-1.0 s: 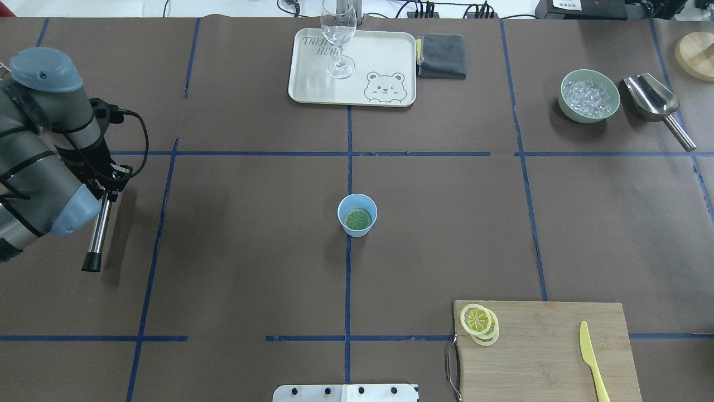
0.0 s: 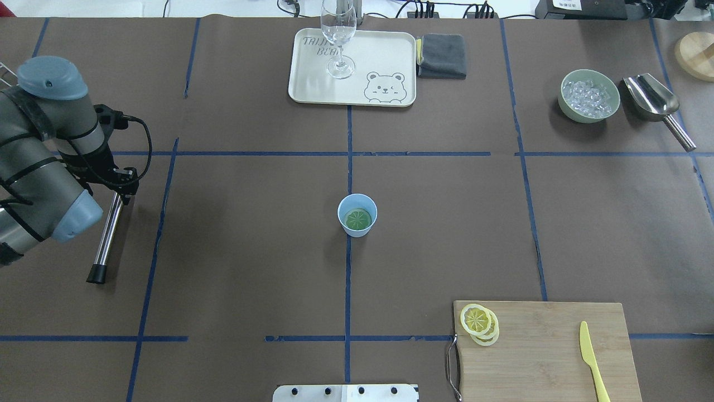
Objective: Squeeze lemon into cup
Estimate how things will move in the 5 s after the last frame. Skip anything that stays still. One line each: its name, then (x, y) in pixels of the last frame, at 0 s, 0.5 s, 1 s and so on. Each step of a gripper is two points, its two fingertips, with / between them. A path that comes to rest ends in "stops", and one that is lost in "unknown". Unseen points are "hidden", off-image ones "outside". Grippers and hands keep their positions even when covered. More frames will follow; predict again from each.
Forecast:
robot's left gripper: (96, 200)/(125, 203) (66, 170)/(112, 173) (1, 104)/(49, 111) outside outside outside outside outside outside outside outside

